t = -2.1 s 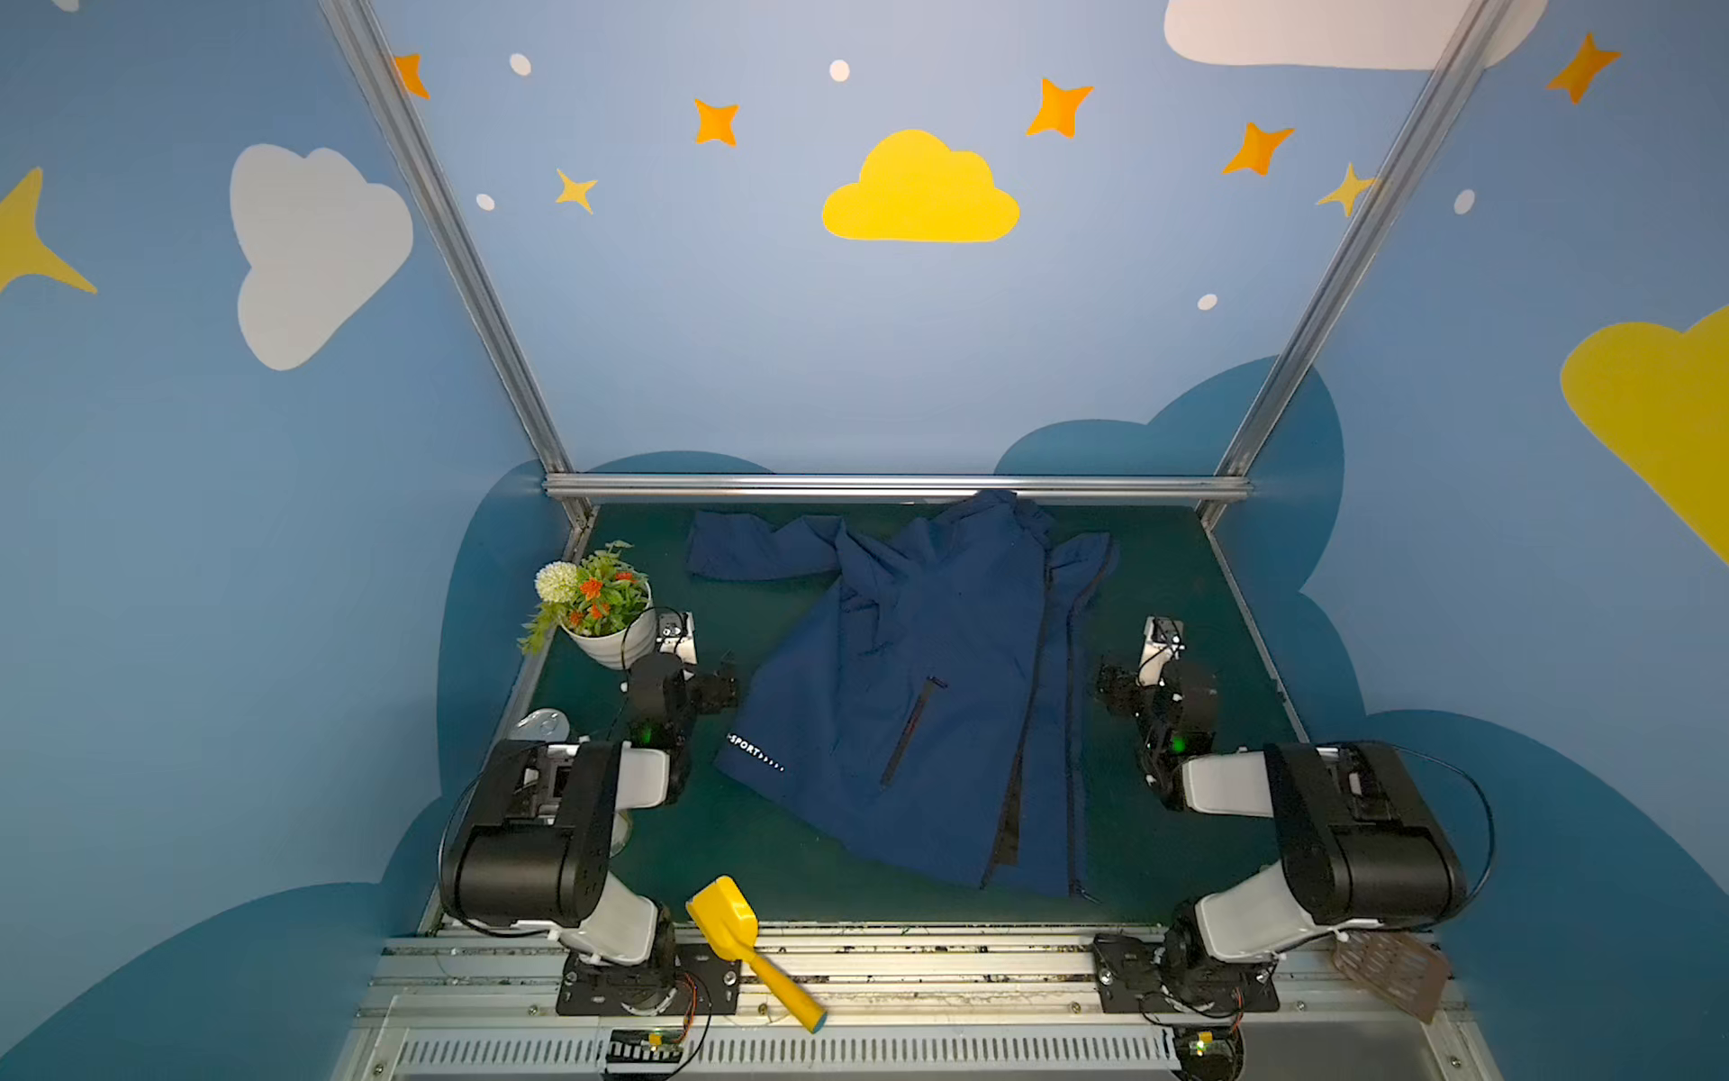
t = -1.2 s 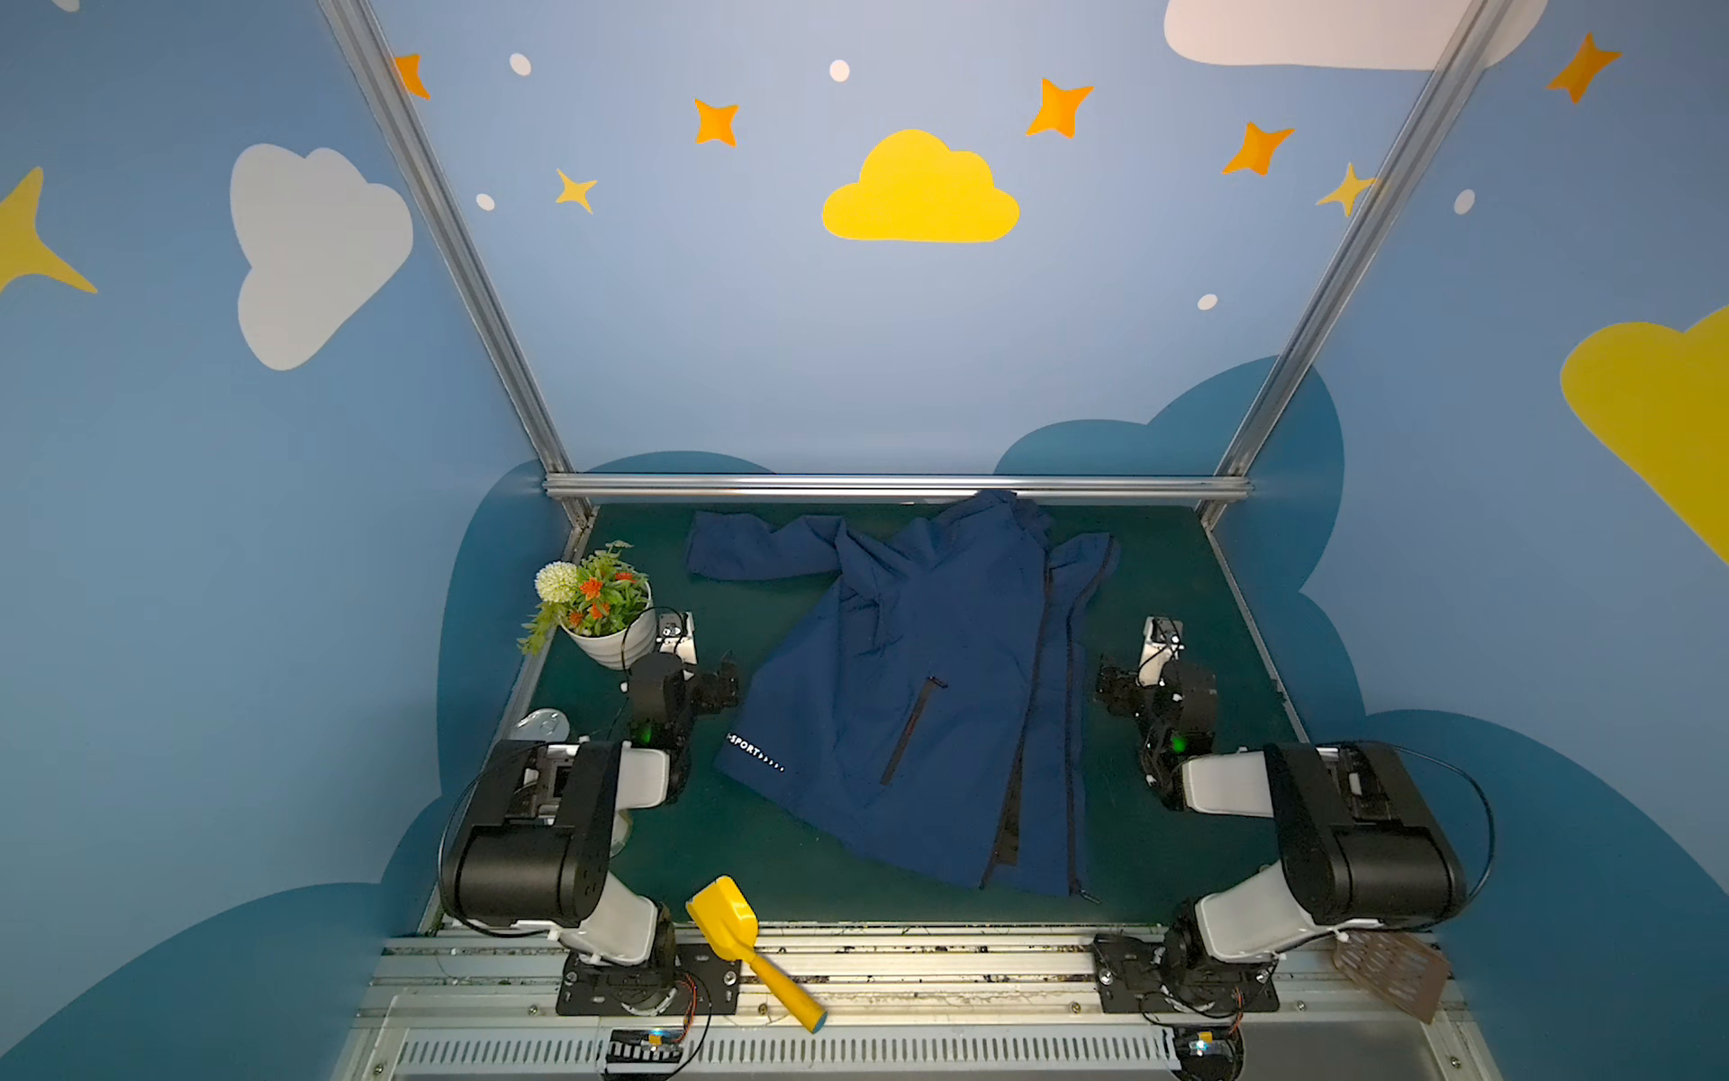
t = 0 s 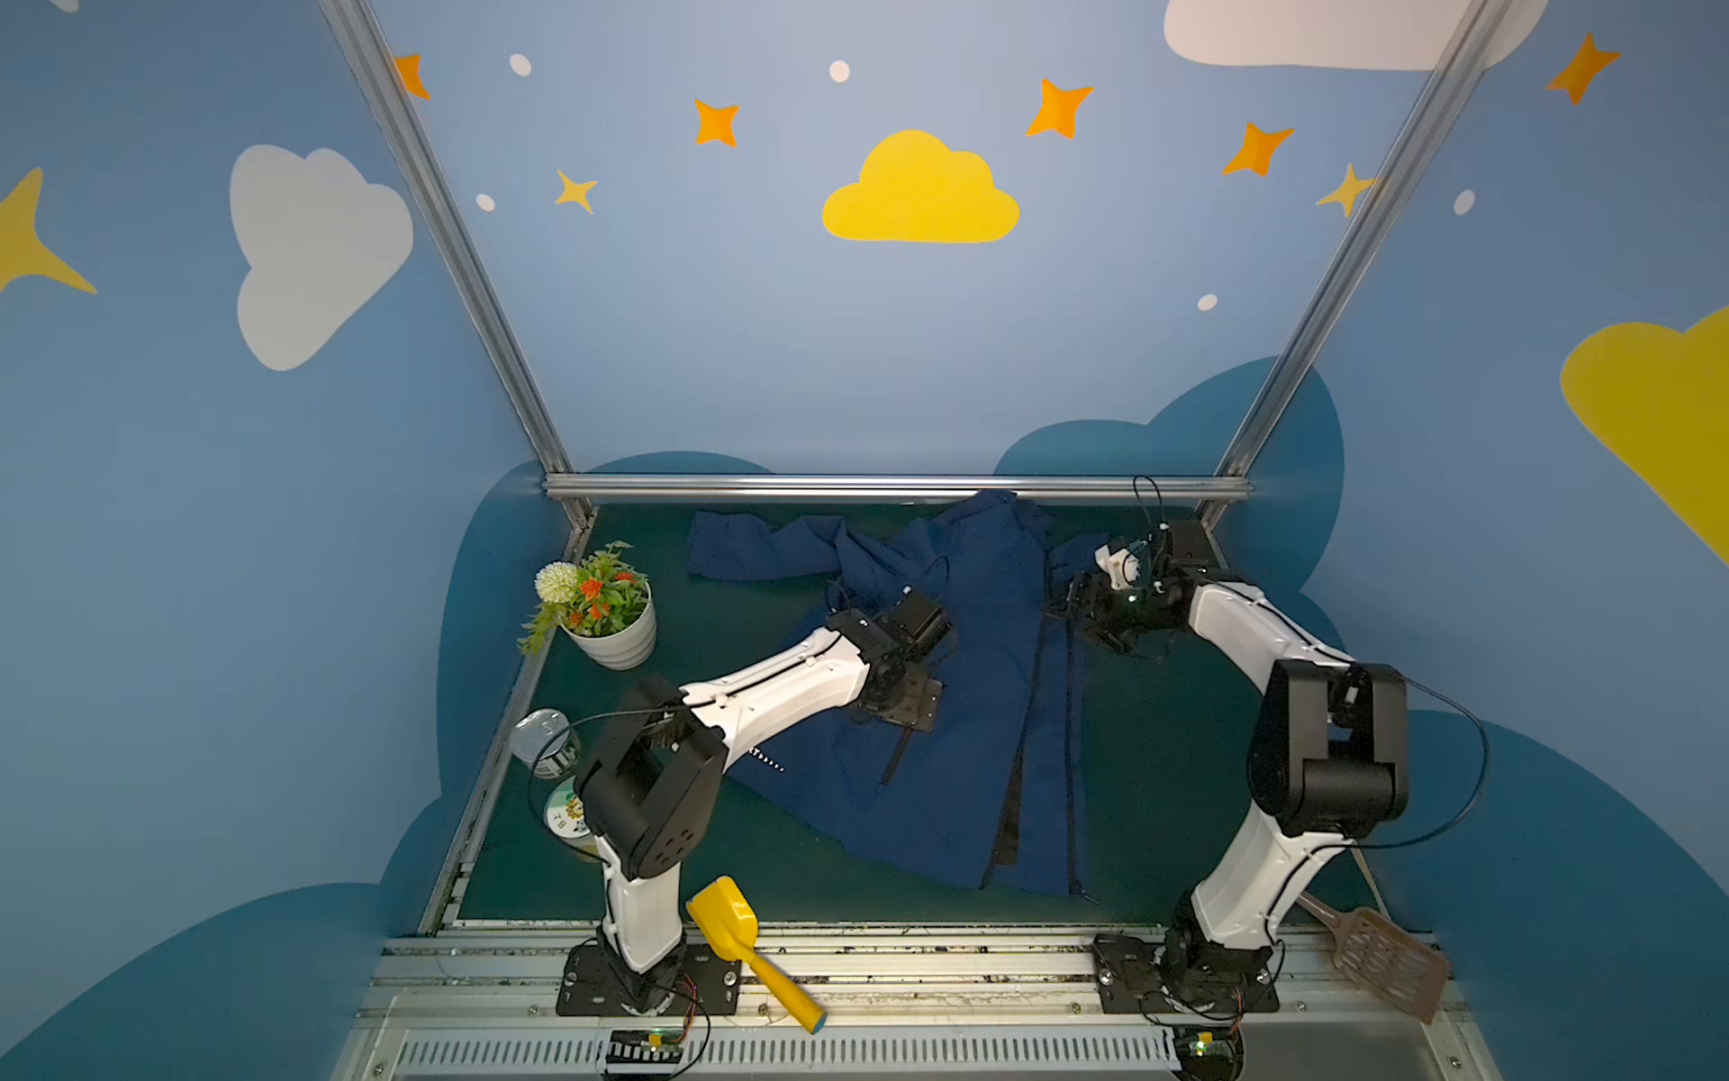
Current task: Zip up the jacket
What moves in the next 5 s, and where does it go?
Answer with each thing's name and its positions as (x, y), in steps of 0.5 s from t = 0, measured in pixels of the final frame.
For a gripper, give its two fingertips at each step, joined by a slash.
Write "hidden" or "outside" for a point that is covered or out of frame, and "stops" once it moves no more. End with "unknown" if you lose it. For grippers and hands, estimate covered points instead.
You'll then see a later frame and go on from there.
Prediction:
navy blue jacket: (924, 686) (924, 686) (921, 686) (910, 685) (905, 686) (905, 686) (905, 686) (905, 686) (905, 684) (899, 668) (879, 669)
left gripper: (886, 713)/(927, 727) (897, 685)/(927, 694) (900, 661)/(910, 664) (840, 610)/(848, 613) (808, 604)/(824, 610) (883, 638)/(918, 653) (1042, 767)/(1077, 788) (1041, 781)/(1068, 798) (1046, 774)/(1054, 779) (1016, 708)/(1024, 711) (898, 716)/(907, 719)
right gripper: (1070, 592)/(1075, 624) (1069, 596)/(1074, 625) (1090, 591)/(1094, 618) (1109, 584)/(1110, 610) (1115, 574)/(1118, 597) (1111, 562)/(1116, 583) (1102, 562)/(1107, 580) (1102, 565)/(1105, 576) (1105, 565)/(1108, 573) (1115, 542)/(1117, 550) (1048, 511)/(1051, 519)

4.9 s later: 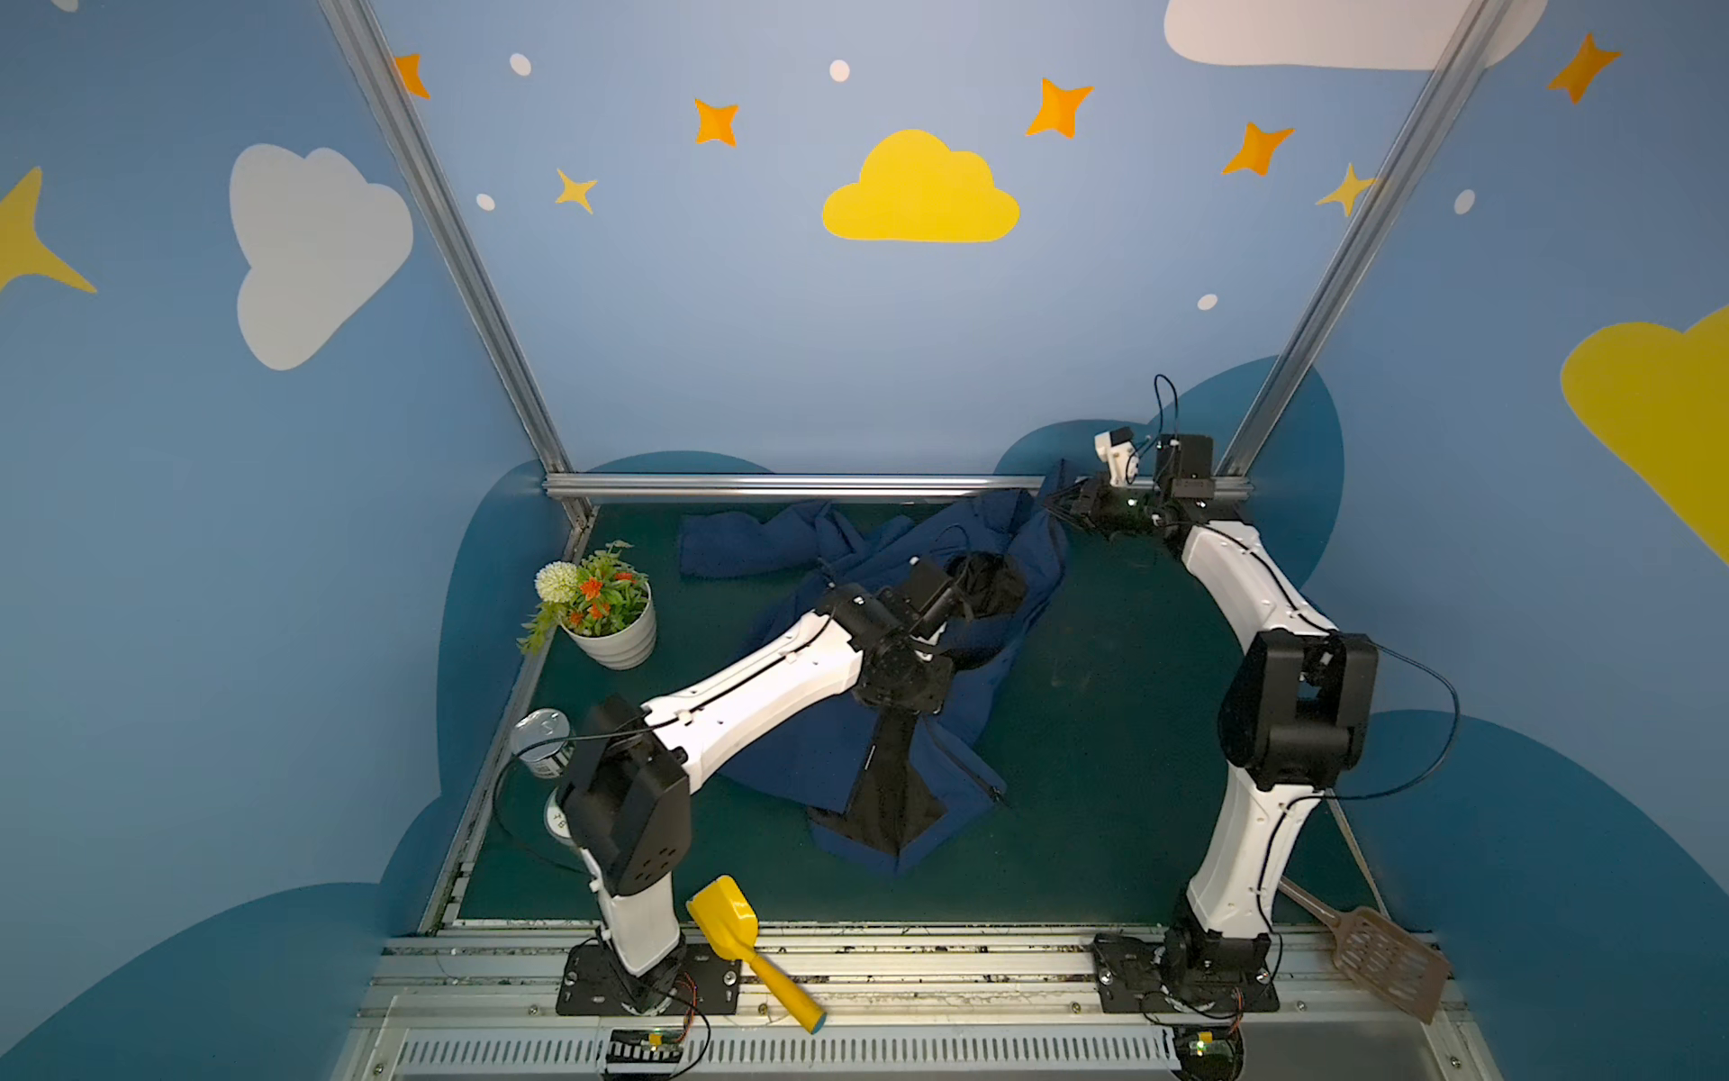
left gripper: (905, 708)/(913, 711) (873, 749)/(881, 751) (850, 726)/(865, 731) (848, 712)/(888, 726) (876, 755)/(912, 771) (841, 729)/(871, 742) (802, 745)/(779, 776) (772, 743)/(755, 776) (778, 758)/(756, 788) (785, 766)/(773, 790) (791, 773)/(787, 789)
right gripper: (1059, 500)/(1062, 508) (1005, 554)/(1008, 562) (1045, 546)/(1047, 554) (1055, 535)/(1058, 543) (1052, 566)/(1054, 579) (1051, 576)/(1050, 603) (869, 702)/(881, 729) (826, 746)/(837, 776) (814, 764)/(825, 791) (812, 766)/(820, 786) (813, 767)/(815, 779)

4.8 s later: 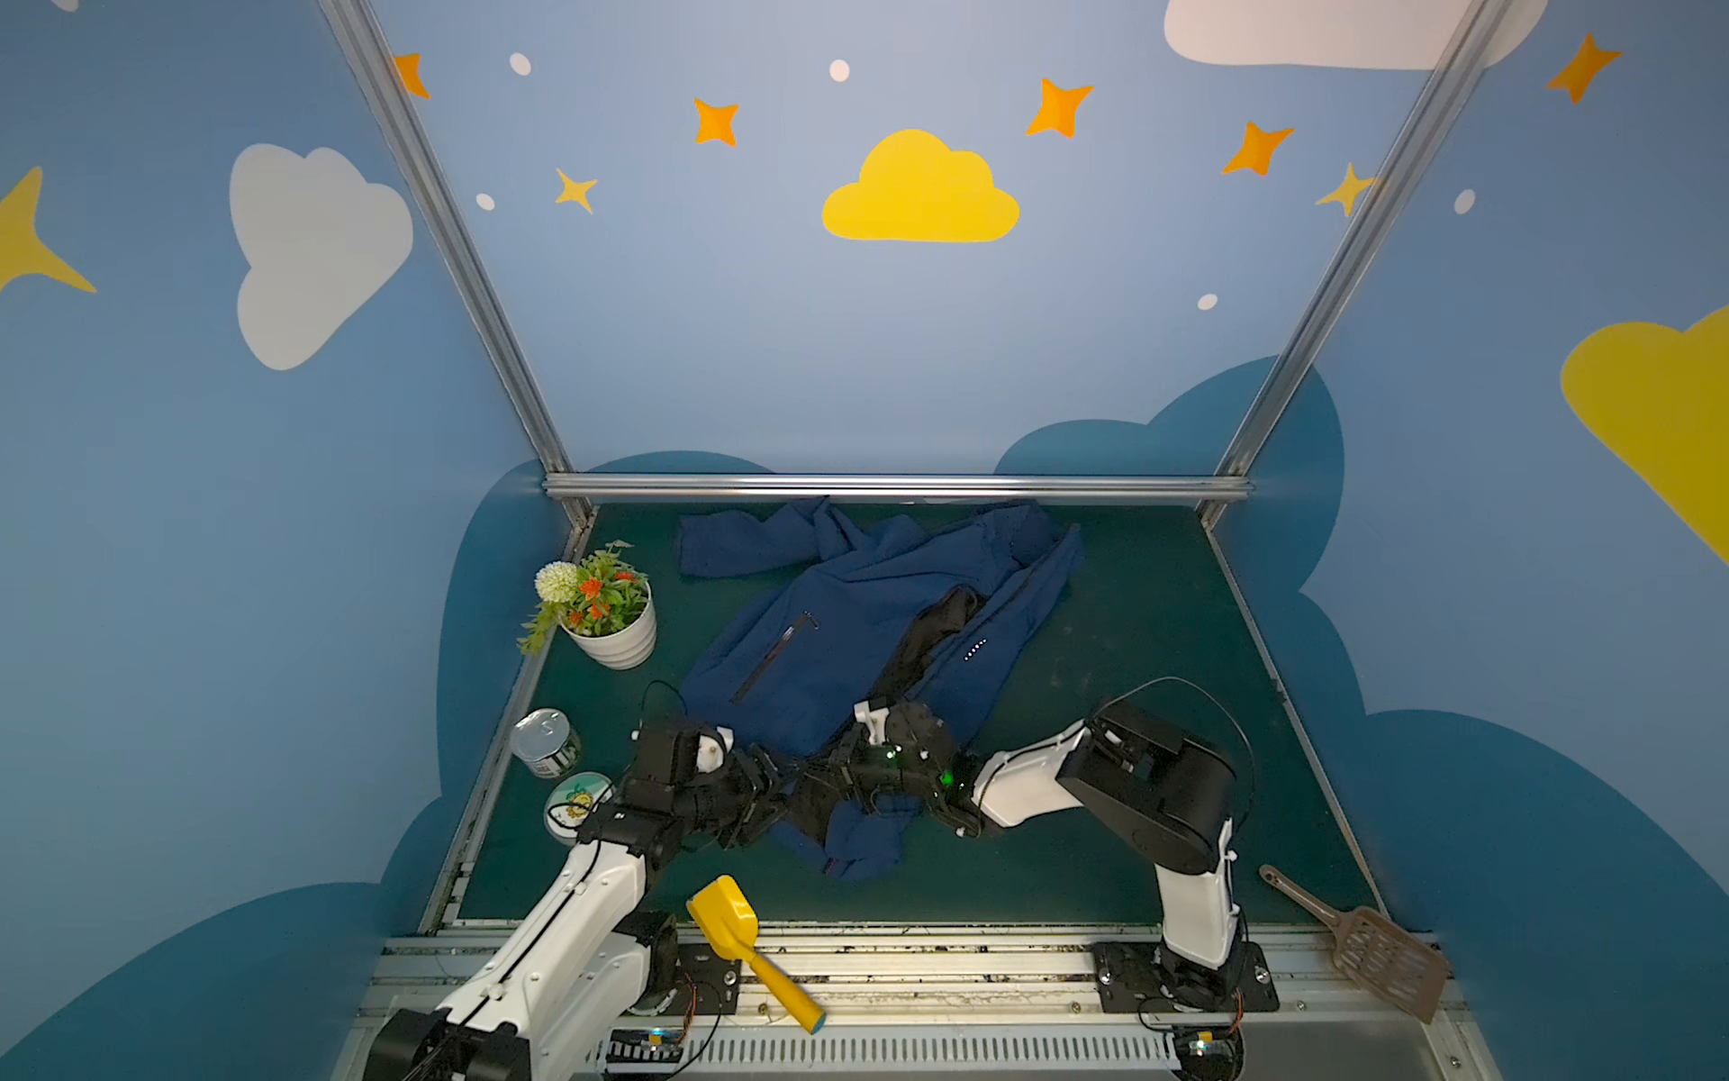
left gripper: (794, 773)/(789, 792) (785, 773)/(783, 784) (778, 773)/(778, 781) (783, 770)/(783, 778) (781, 765)/(781, 773) (779, 769)/(779, 777) (778, 770)/(778, 778) (776, 770)/(776, 778) (774, 765)/(774, 773) (771, 757)/(771, 765) (765, 751)/(765, 759)
right gripper: (811, 768)/(813, 781) (818, 766)/(819, 775) (821, 765)/(821, 773) (824, 757)/(824, 765) (819, 769)/(826, 782) (796, 782)/(806, 799) (779, 782)/(790, 800) (774, 779)/(785, 798) stops

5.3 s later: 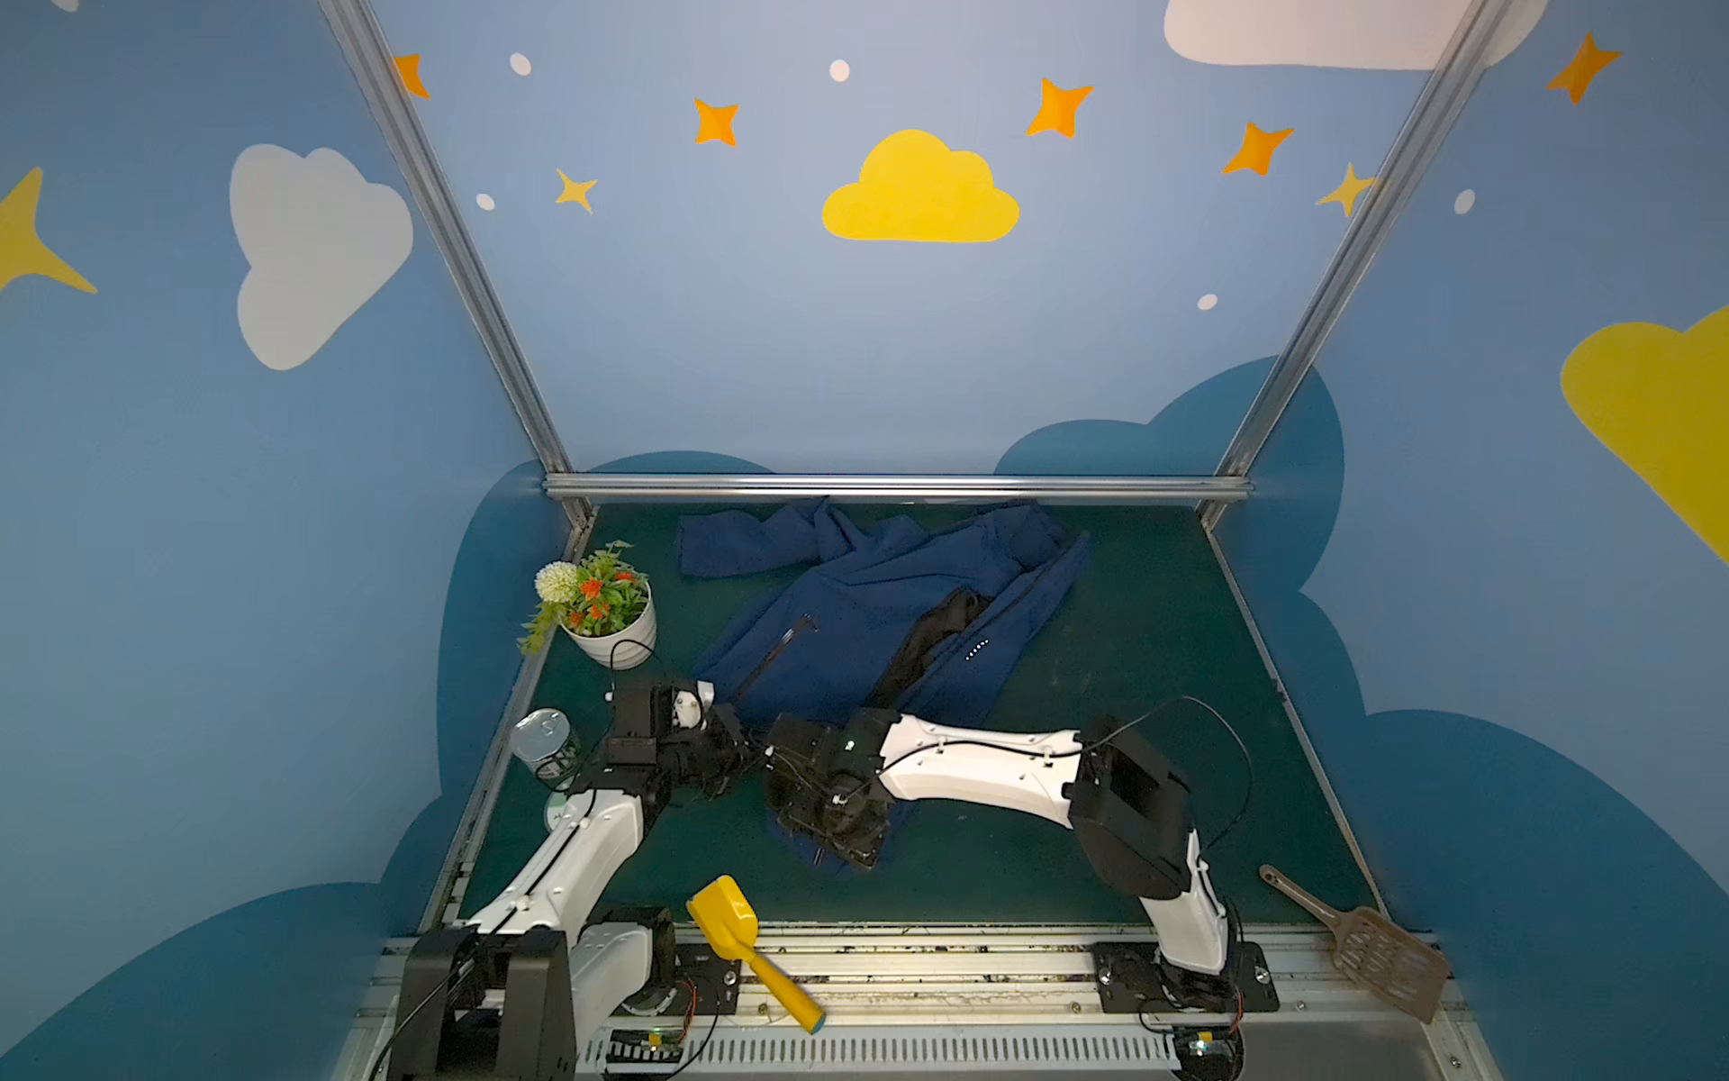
navy blue jacket: (875, 665) (875, 665) (875, 665) (875, 665) (875, 665) (878, 662) (885, 649) (891, 626) (909, 599) (928, 625) (929, 635)
left gripper: (759, 749)/(759, 757) (759, 746)/(759, 754) (759, 746)/(759, 754) (759, 746)/(759, 754) (759, 746)/(759, 754) (775, 742)/(775, 750) (819, 705)/(819, 714) (852, 617)/(852, 625) (826, 480)/(826, 488) (943, 715)/(943, 723) (969, 712)/(969, 720)
right gripper: (767, 770)/(778, 792) (768, 770)/(779, 792) (775, 770)/(786, 792) (785, 773)/(796, 794) (795, 772)/(805, 792) (835, 763)/(841, 777) (935, 714)/(937, 722) (1041, 610)/(1041, 618) (1114, 497)/(1114, 505) (1023, 706)/(1023, 714) (1016, 697)/(1016, 705)

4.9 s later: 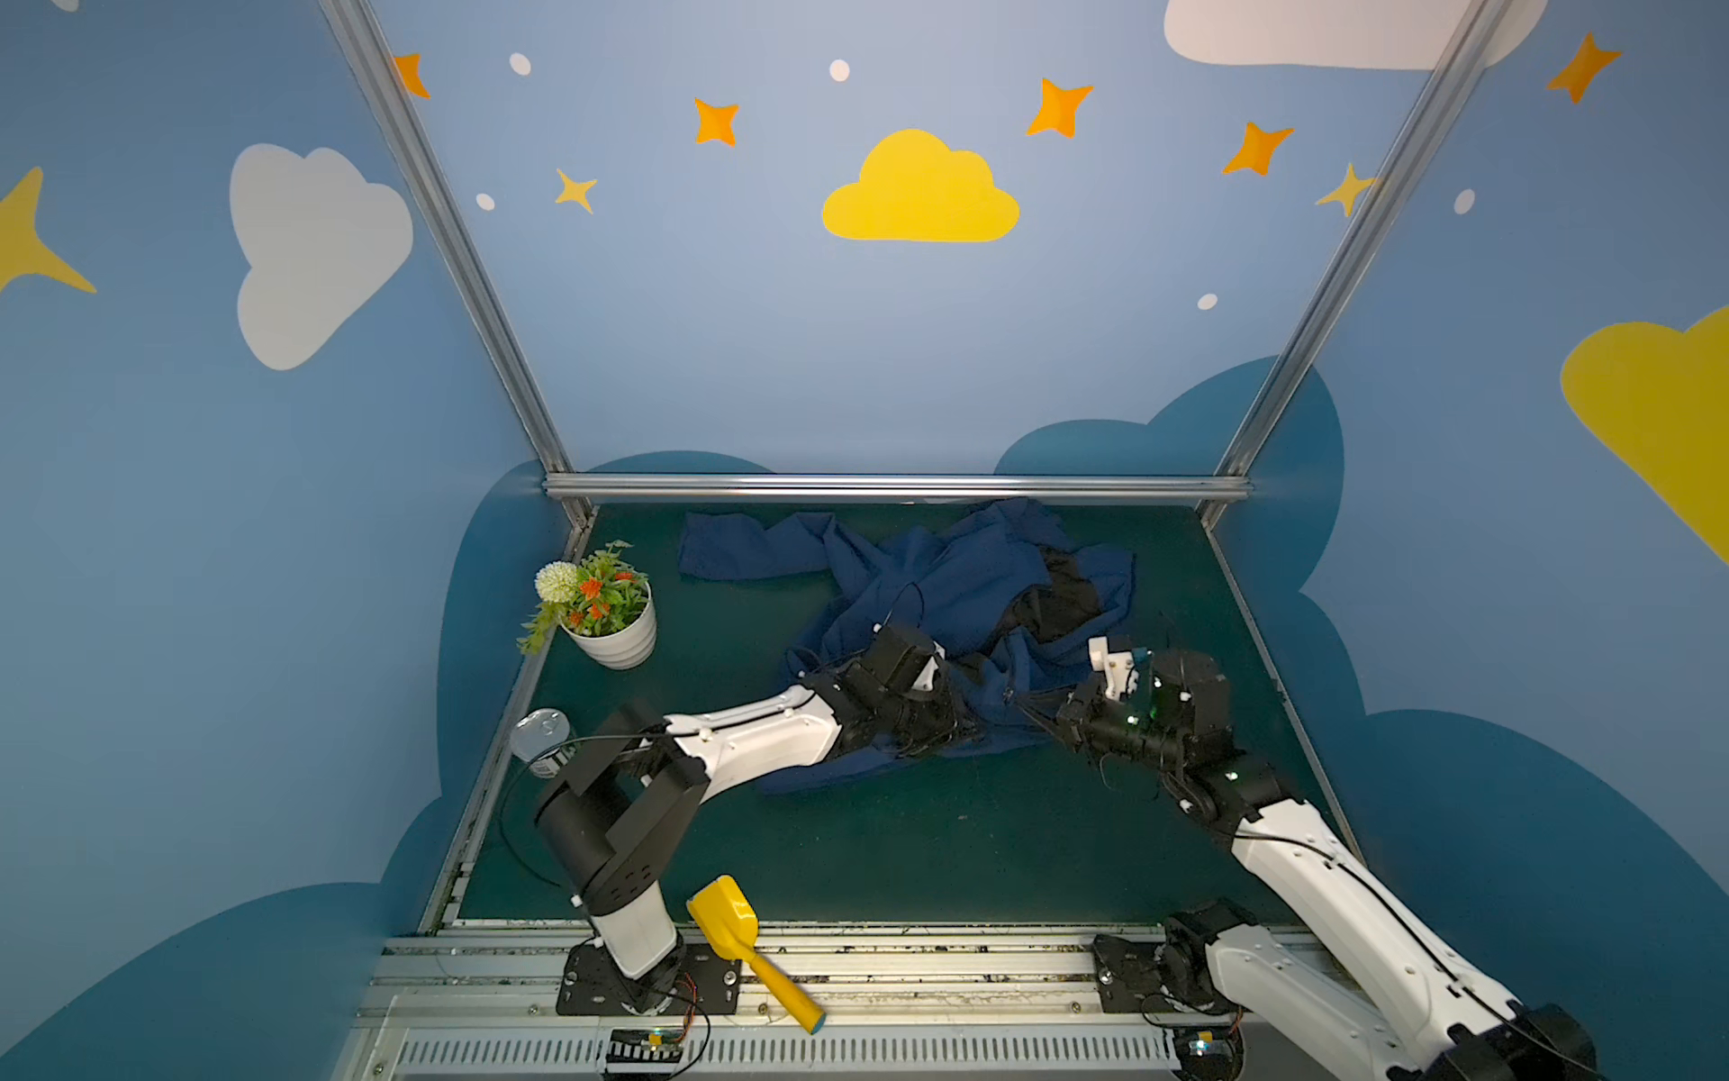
left gripper: (973, 722)/(973, 730) (948, 651)/(948, 659) (970, 657)/(970, 665) (970, 654)/(970, 662) (920, 623)/(920, 631) (861, 567)/(861, 575) (945, 648)/(944, 656) (963, 687)/(961, 695) (970, 703)/(967, 711) (969, 702)/(967, 710) (960, 692)/(957, 700)
right gripper: (1013, 697)/(1013, 705) (1037, 695)/(1037, 703) (1002, 670)/(1002, 678) (1011, 666)/(1011, 675) (1069, 692)/(1068, 700) (1112, 715)/(1109, 724) (1072, 681)/(1070, 689) (1011, 675)/(1010, 683) (984, 671)/(984, 679) (980, 673)/(980, 681) (985, 686)/(985, 695)

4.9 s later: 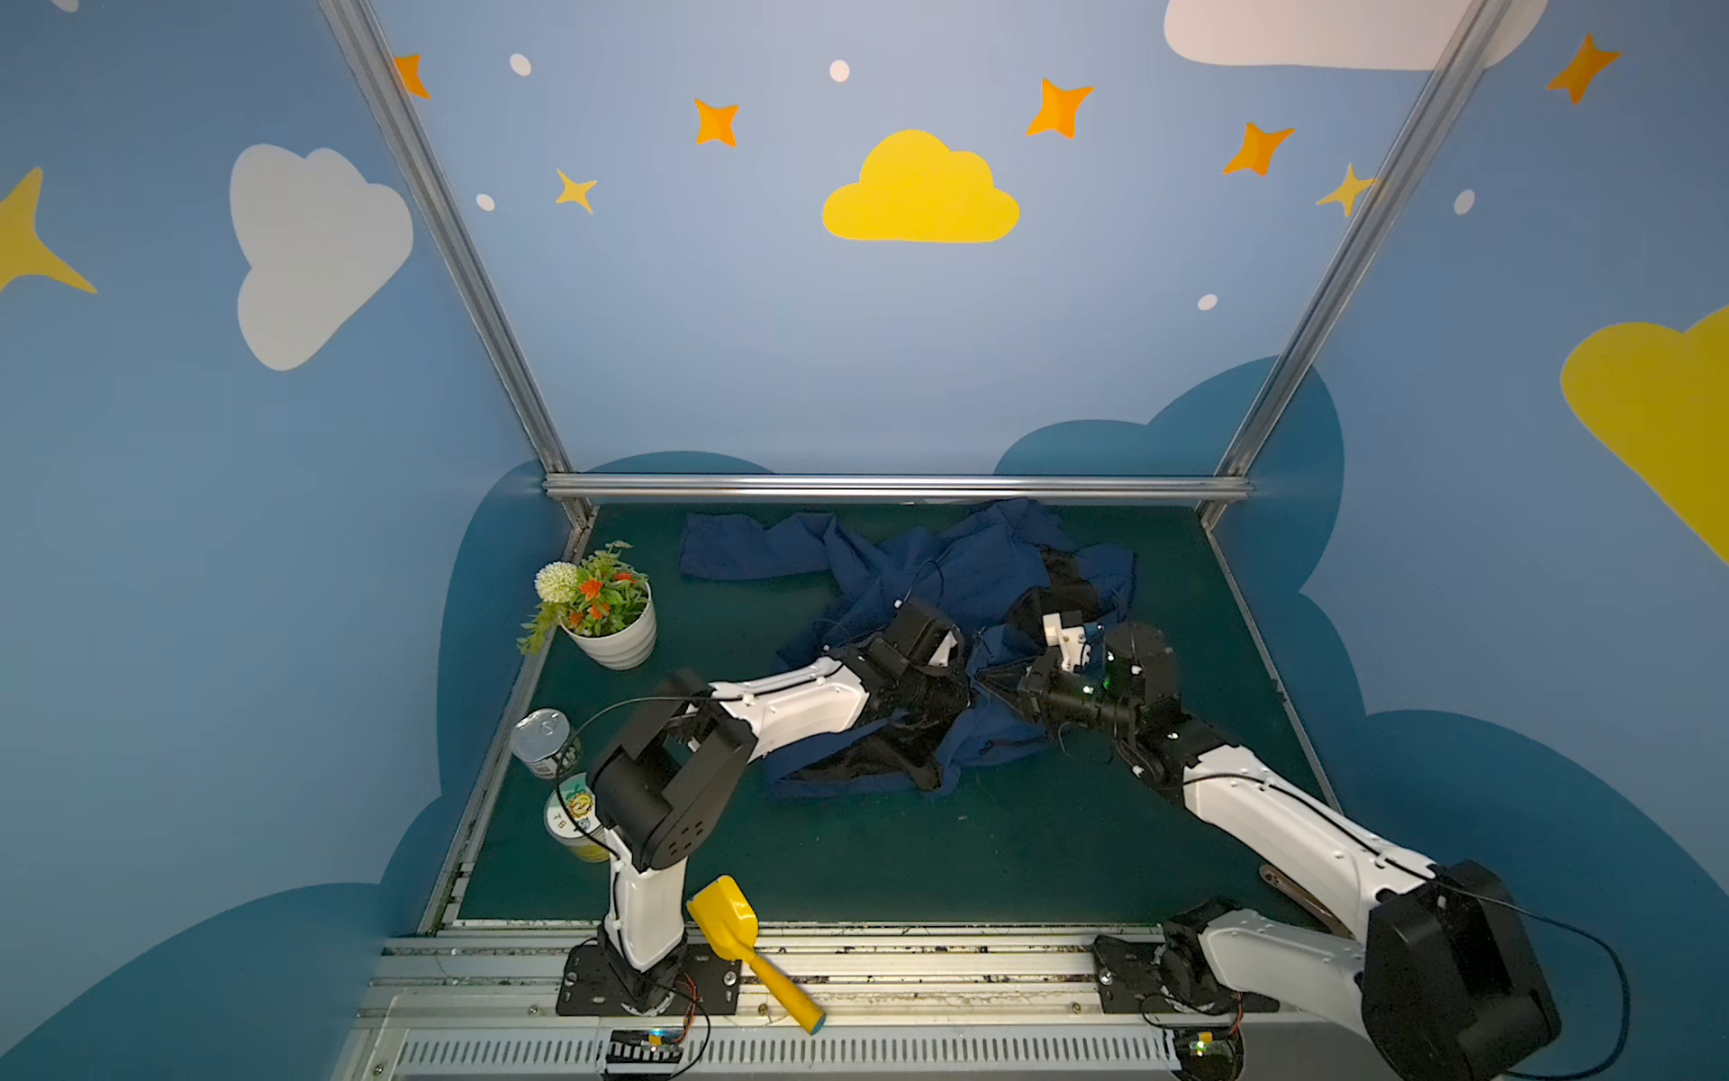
left gripper: (967, 697)/(964, 705) (929, 673)/(927, 681) (883, 681)/(880, 689) (873, 694)/(870, 702) (859, 699)/(856, 708) (825, 695)/(822, 703) stops
right gripper: (978, 673)/(978, 681) (1016, 740)/(1016, 749) (1042, 797)/(1046, 805) (1035, 808)/(1036, 830) (982, 796)/(986, 831) (921, 791)/(937, 827) (932, 798)/(951, 838) (943, 808)/(959, 846) (959, 819)/(975, 857) (957, 819)/(974, 857) (987, 815)/(999, 855)

